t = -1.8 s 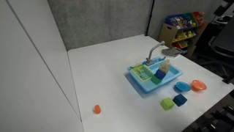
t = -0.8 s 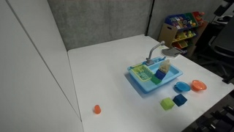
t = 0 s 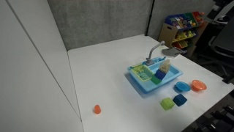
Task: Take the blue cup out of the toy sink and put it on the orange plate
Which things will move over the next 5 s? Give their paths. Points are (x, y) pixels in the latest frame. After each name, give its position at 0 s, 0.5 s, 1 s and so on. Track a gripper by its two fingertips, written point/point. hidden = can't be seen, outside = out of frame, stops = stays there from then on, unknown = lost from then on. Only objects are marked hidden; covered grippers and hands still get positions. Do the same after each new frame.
gripper: (229, 18)/(211, 19) (216, 21)/(199, 22) (206, 29)/(191, 29) (197, 40)/(183, 40) (191, 51)/(178, 52) (188, 54)/(175, 55) (187, 57)/(174, 58) (181, 61)/(170, 62) (179, 66)/(168, 67) (178, 68)/(167, 70) (172, 69)/(162, 70)

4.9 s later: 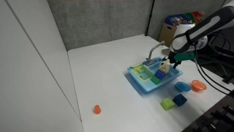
small blue cup: hidden hidden hidden hidden hidden (167, 62) (177, 61) (189, 63) (197, 69) (202, 73) (204, 77)
gripper: (174, 69)/(164, 70) (167, 69)/(158, 70) (165, 69)/(156, 70) (163, 70)/(158, 71) (161, 65)/(157, 66) (167, 62)/(162, 62) (179, 60)/(175, 61) (191, 63)/(186, 64) (200, 69)/(194, 69) (205, 73)/(199, 73) (207, 77)/(201, 77)

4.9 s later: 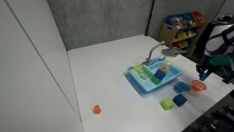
small blue cup: (204, 77) (206, 79) (205, 80) (204, 81) (203, 82) (201, 83) stops
gripper: (207, 77)/(201, 77) (208, 79)/(202, 79) (209, 81)/(203, 81) (207, 82)/(201, 82) (205, 82)/(200, 82) (207, 82)/(198, 82) (207, 80)/(195, 80) (204, 75)/(192, 76) (199, 71)/(188, 72) (203, 63)/(191, 65) (204, 52)/(191, 55)

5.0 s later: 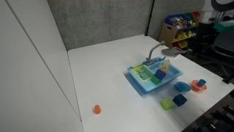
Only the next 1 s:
gripper: (204, 52)/(191, 55) (204, 37)/(191, 39) (207, 24)/(194, 26)

